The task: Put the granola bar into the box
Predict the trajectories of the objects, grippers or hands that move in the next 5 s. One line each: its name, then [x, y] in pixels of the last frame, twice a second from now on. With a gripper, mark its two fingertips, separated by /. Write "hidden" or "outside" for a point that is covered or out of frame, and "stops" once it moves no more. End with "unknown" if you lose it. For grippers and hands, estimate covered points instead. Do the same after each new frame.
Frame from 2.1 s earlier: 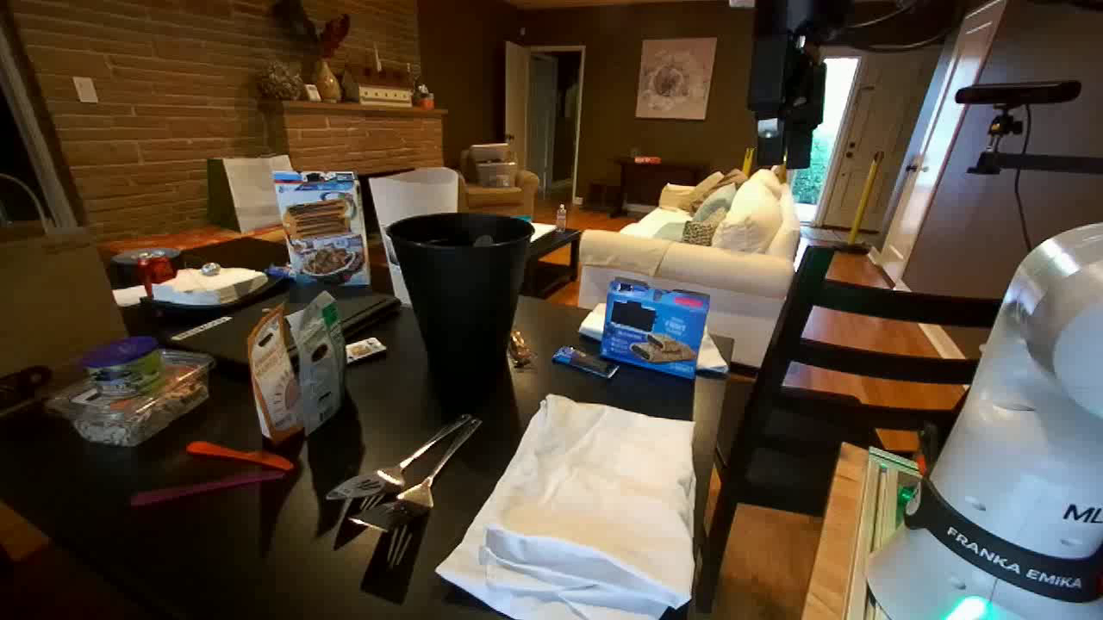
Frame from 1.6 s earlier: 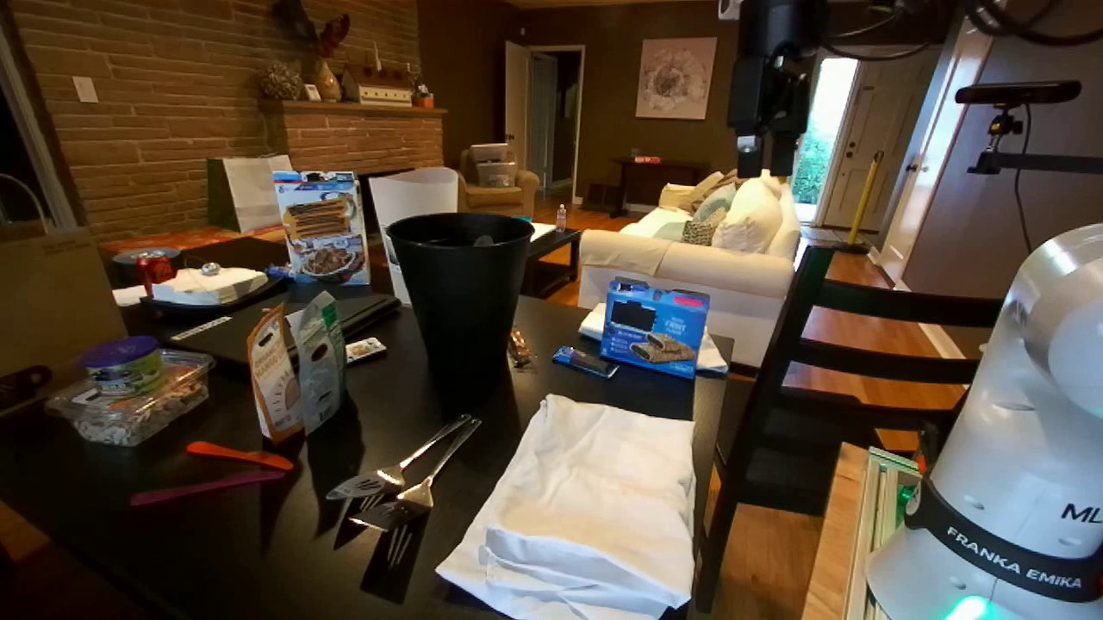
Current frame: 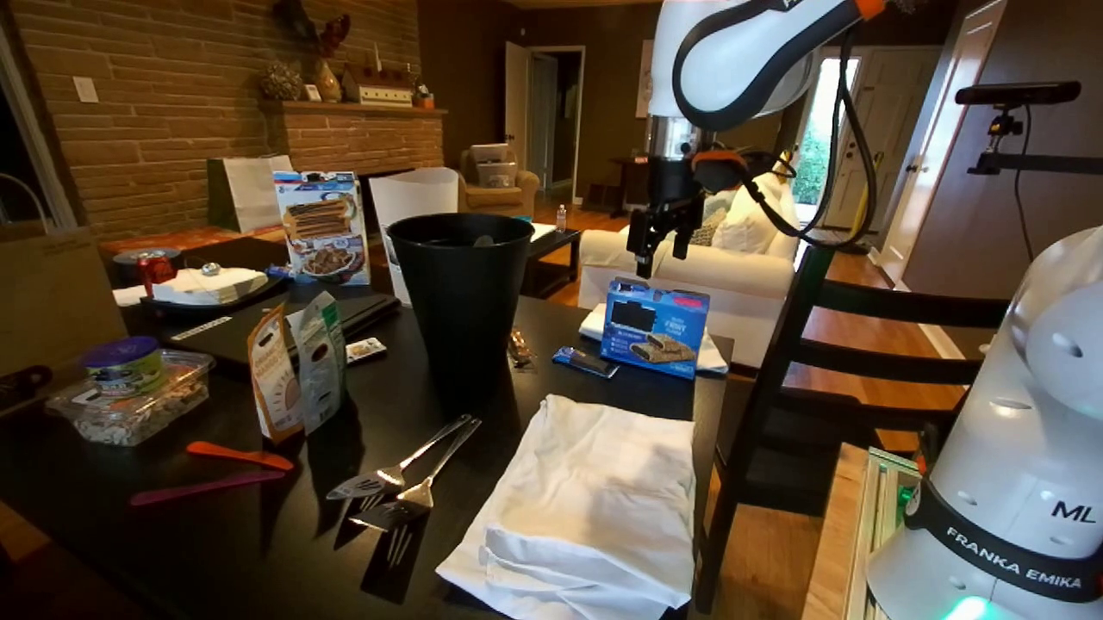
blue wrapped granola bar: [584, 362] [584, 362] [584, 362] [584, 362] [584, 362] [584, 362] [584, 362] [580, 362] [587, 369] [588, 348] [585, 319]
gripper: [678, 257]/[645, 275] [656, 296]/[620, 314] [660, 323]/[625, 343] [655, 334]/[620, 353] [644, 342]/[608, 360] [633, 352]/[597, 369] [619, 365]/[593, 377] [602, 370]/[595, 374] [604, 376]/[603, 376] [620, 349]/[619, 350] [611, 305]/[611, 306]

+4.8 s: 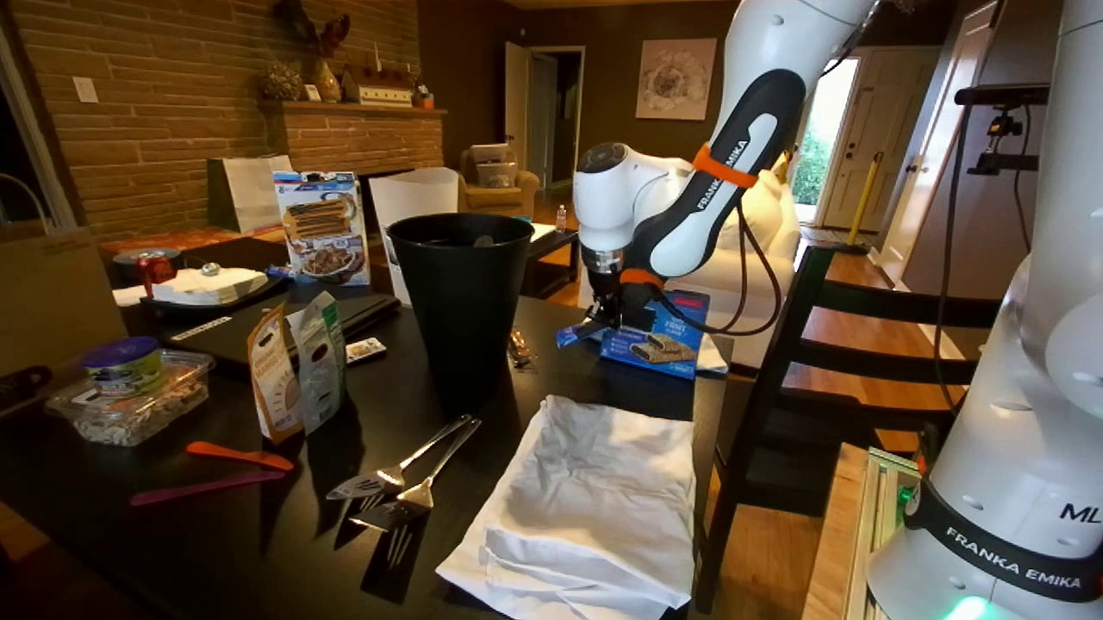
blue wrapped granola bar: [586, 329] [583, 303] [579, 287] [584, 272] [600, 254] [620, 269] [640, 296] [642, 334] [644, 375] [646, 398] [646, 398]
gripper: [614, 324]/[613, 325] [611, 285]/[610, 286] [609, 280]/[608, 281] [611, 256]/[611, 257] [625, 230]/[625, 231] [646, 221]/[646, 222] [665, 263]/[665, 264] [681, 317]/[681, 318] [672, 349]/[666, 358] [654, 355]/[633, 380] [634, 368]/[607, 397]

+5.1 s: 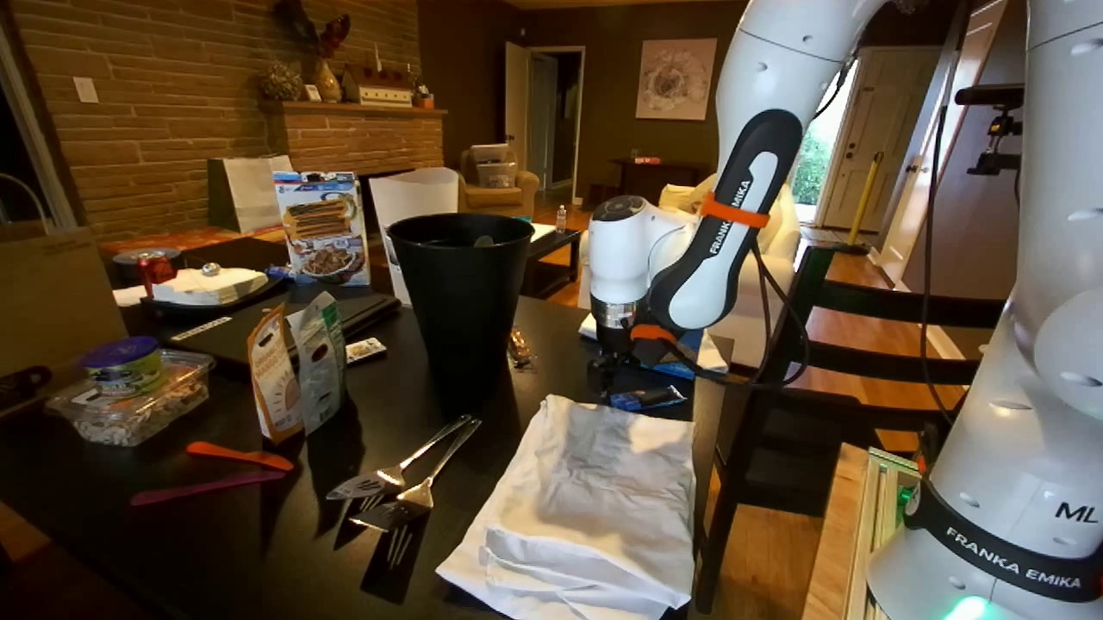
gripper: [633, 369]/[605, 398] [620, 383]/[601, 403] [624, 382]/[597, 405] [614, 394]/[602, 404] [617, 393]/[615, 395] [630, 379]/[613, 396] [641, 375]/[616, 401] [633, 388]/[623, 399] [635, 390]/[623, 402] [630, 396]/[630, 397] [615, 367]/[615, 367]

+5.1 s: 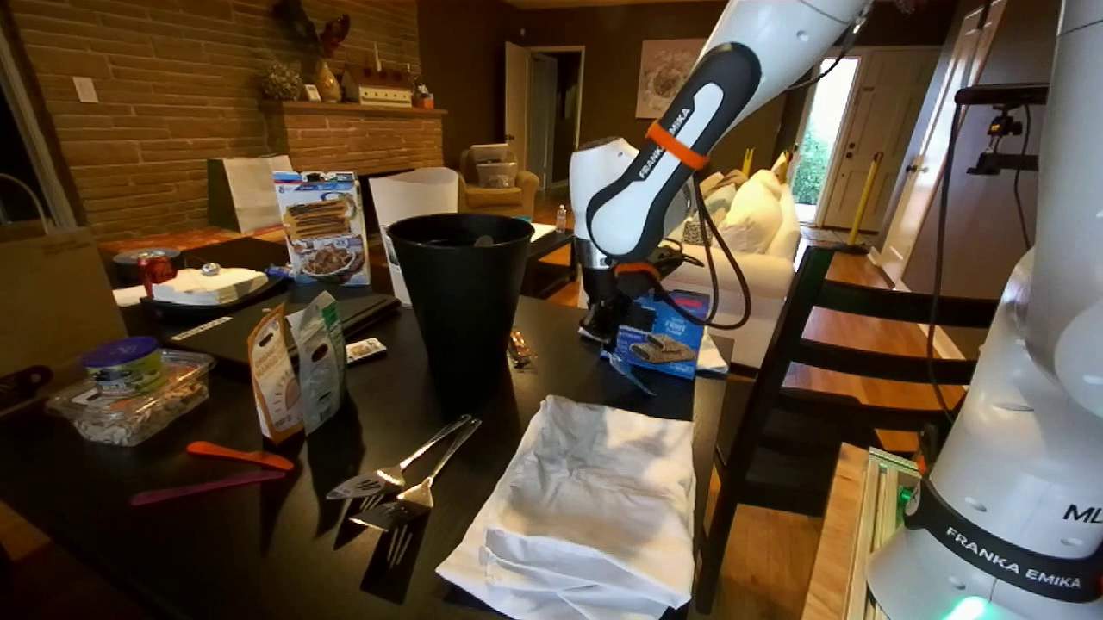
blue wrapped granola bar: [629, 374] [623, 318] [619, 302] [626, 284] [645, 260] [661, 254] [668, 260] [676, 262] [681, 263] stops
gripper: [611, 349]/[611, 349] [612, 288]/[612, 288] [614, 273]/[614, 273] [613, 252]/[613, 252] [641, 230]/[641, 230] [656, 223]/[656, 223] [664, 231]/[664, 231] [670, 231]/[670, 231] [675, 235]/[675, 235] stops

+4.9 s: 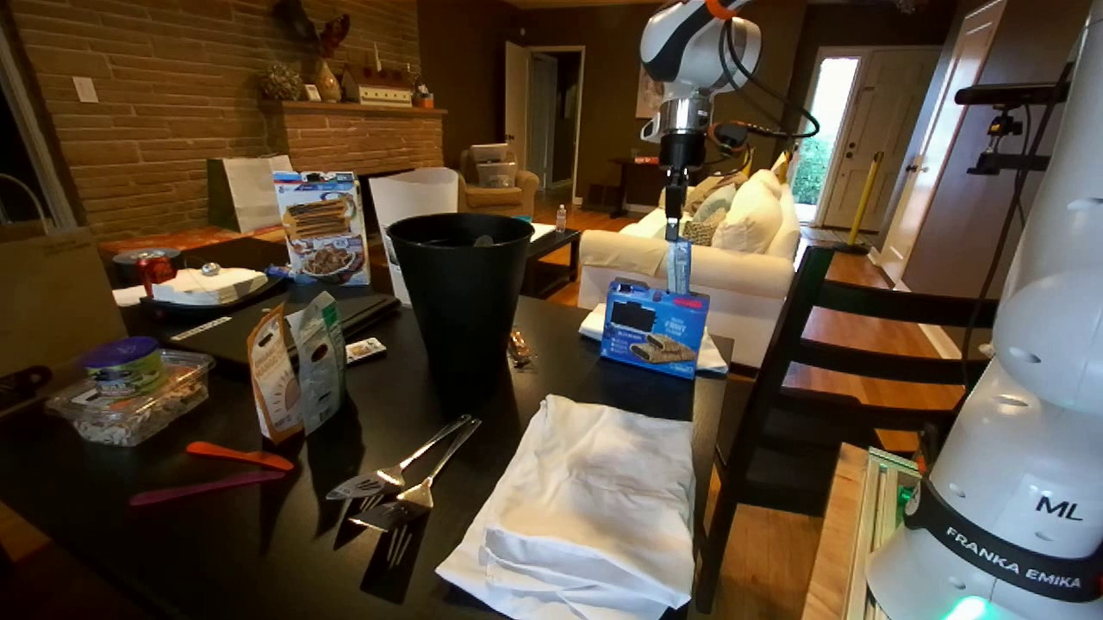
gripper: [674, 240]/[674, 240] [675, 246]/[674, 246] [673, 243]/[673, 243] [673, 244]/[673, 244] [674, 245]/[674, 245] [676, 240]/[676, 240] [676, 242]/[676, 242] [674, 247]/[674, 247] [674, 253]/[674, 253] [674, 259]/[674, 259] [676, 262]/[676, 262]

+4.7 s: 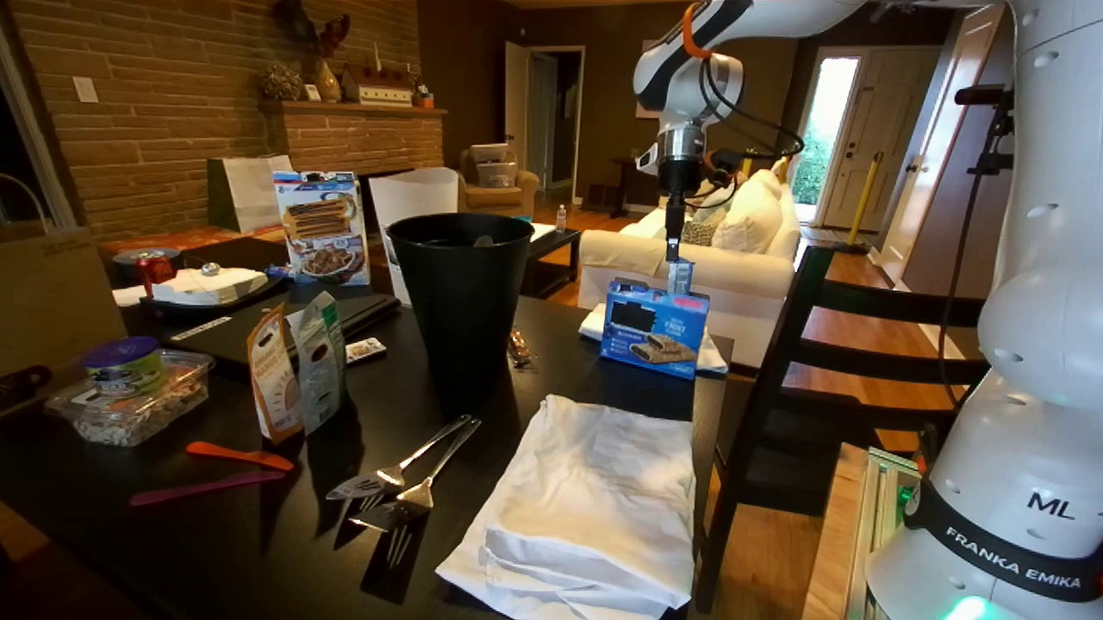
blue wrapped granola bar: [679, 289] [681, 293] [679, 295] [677, 297] [675, 301] [674, 309] [676, 312] [674, 317] hidden hidden hidden
gripper: [675, 261]/[675, 261] [676, 263]/[676, 263] [676, 267]/[676, 267] [673, 266]/[673, 266] [671, 273]/[671, 273] [672, 281]/[672, 281] [673, 282]/[673, 282] [672, 288]/[672, 288] stops

